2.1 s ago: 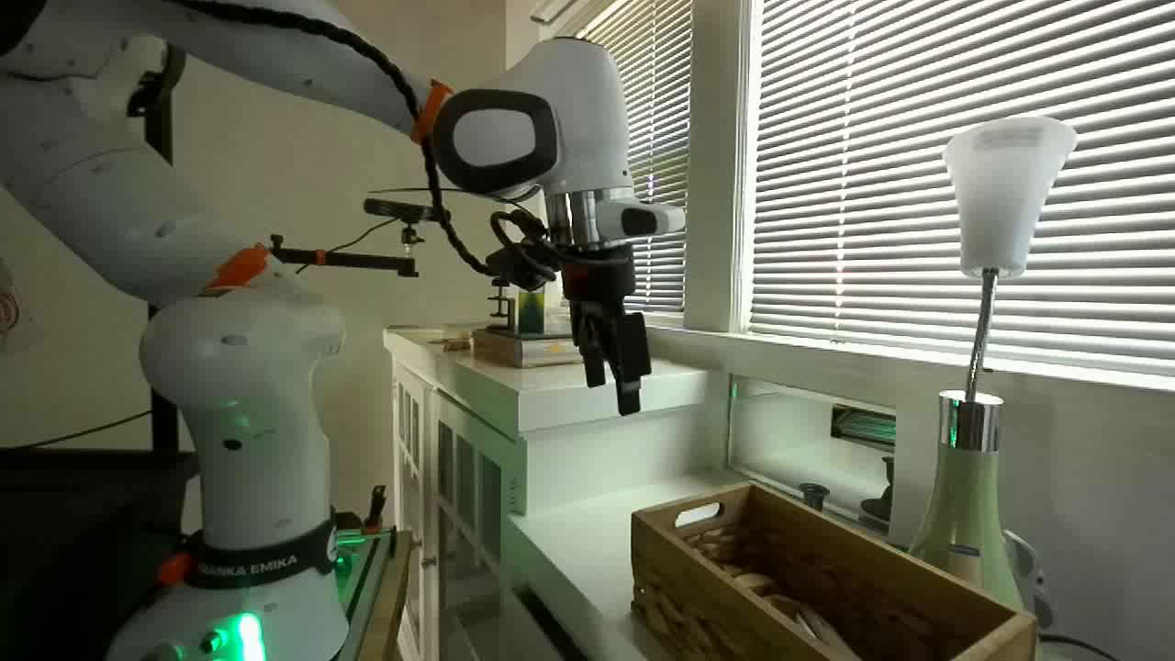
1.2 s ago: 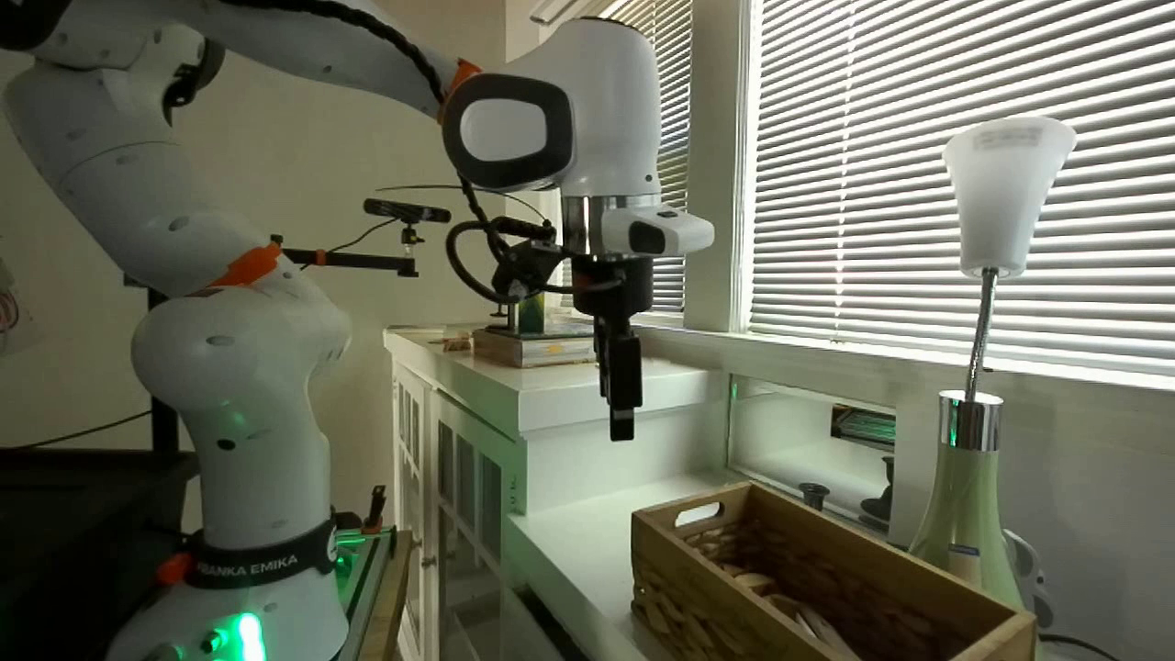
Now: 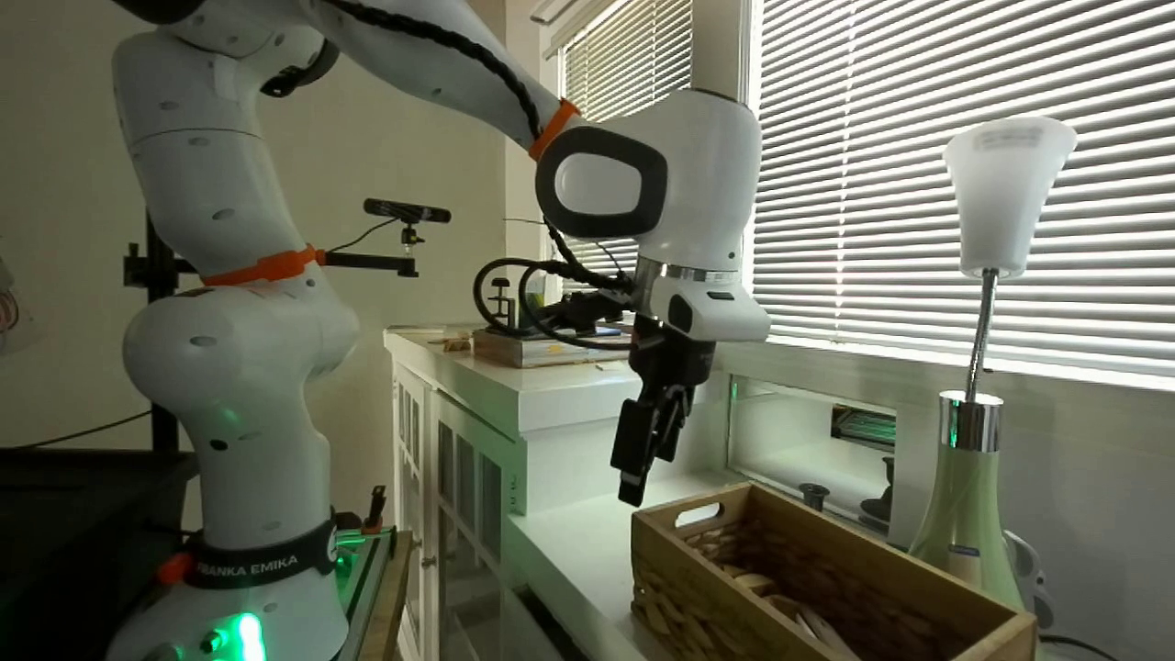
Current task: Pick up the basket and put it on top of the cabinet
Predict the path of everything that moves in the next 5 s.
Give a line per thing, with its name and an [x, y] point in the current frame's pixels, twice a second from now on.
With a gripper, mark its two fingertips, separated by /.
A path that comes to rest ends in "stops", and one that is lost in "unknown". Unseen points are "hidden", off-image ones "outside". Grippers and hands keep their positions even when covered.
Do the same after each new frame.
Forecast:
woven wooden basket: [817, 602] [817, 602] [817, 602] [817, 602] [817, 602] [817, 602] [817, 602] [803, 601] [741, 574] [680, 535] [658, 462]
gripper: [630, 502]/[660, 462] [629, 536]/[683, 498] [672, 568]/[742, 542] [708, 616]/[785, 597] [704, 622]/[778, 607] [695, 628]/[771, 605] [701, 631]/[737, 617] [693, 621]/[704, 617] [645, 589]/[655, 584] [594, 523]/[603, 518] [608, 439]/[614, 438]

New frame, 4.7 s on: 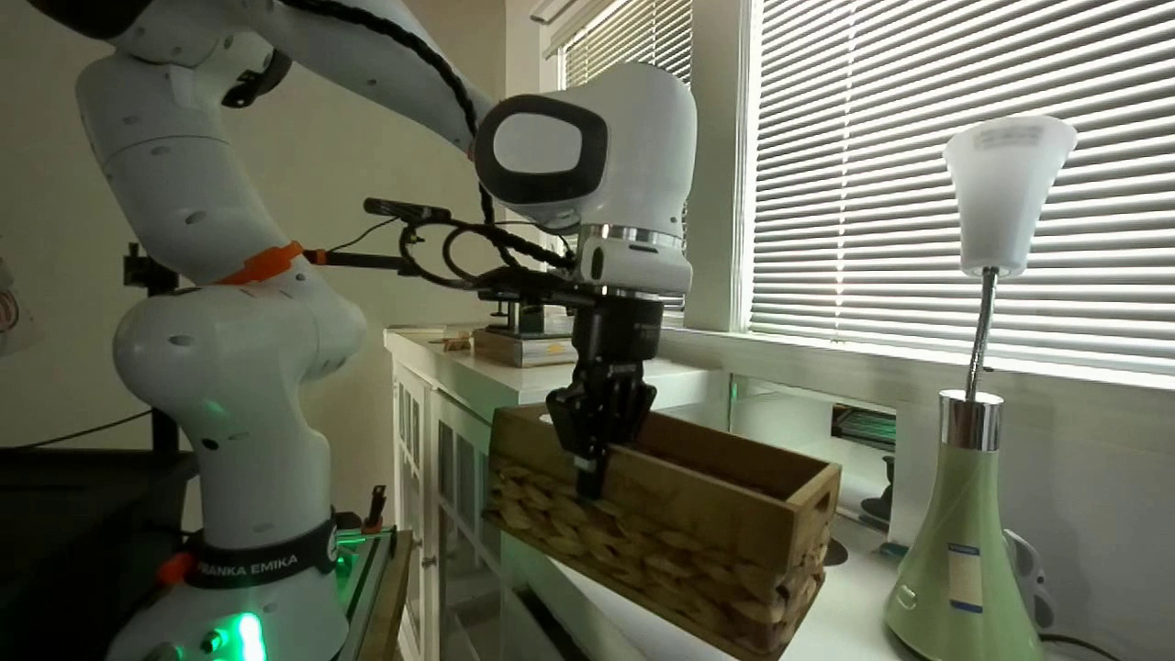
woven wooden basket: [661, 521] [657, 433] [652, 344] [643, 313] [637, 300] [641, 307] [644, 312] [642, 312] [637, 311] [630, 308] [625, 309]
gripper: [588, 499]/[596, 496] [622, 404]/[627, 403] [633, 330]/[633, 330] [643, 293]/[639, 294] [651, 290]/[647, 289] [658, 306]/[654, 305] [660, 308]/[656, 306] [664, 312]/[659, 311] [662, 300]/[658, 300] stops

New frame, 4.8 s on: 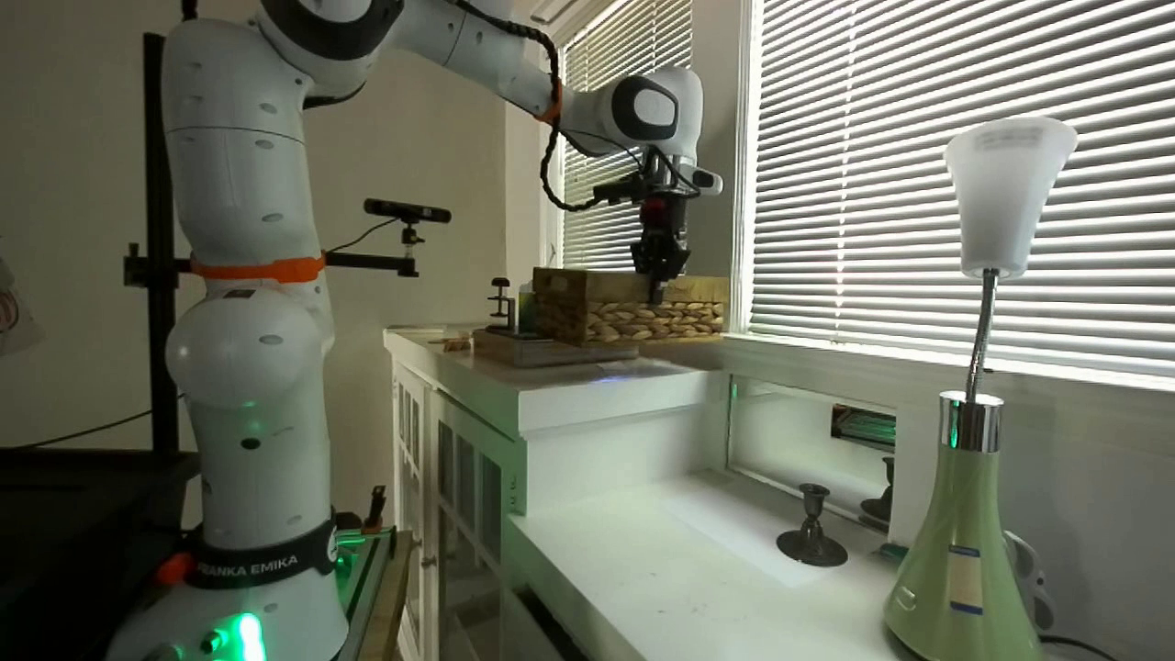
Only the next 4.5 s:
woven wooden basket: [628, 307] [621, 313] [613, 319] [617, 327] [613, 334] [616, 339] stops
gripper: [656, 304]/[652, 303] [645, 311]/[641, 310] [638, 317]/[634, 316] [642, 322]/[638, 322] [643, 327]/[638, 327] [645, 330]/[641, 329] [648, 330]/[639, 329] [653, 315]/[626, 310] [637, 293]/[611, 287] [617, 303]/[603, 295]

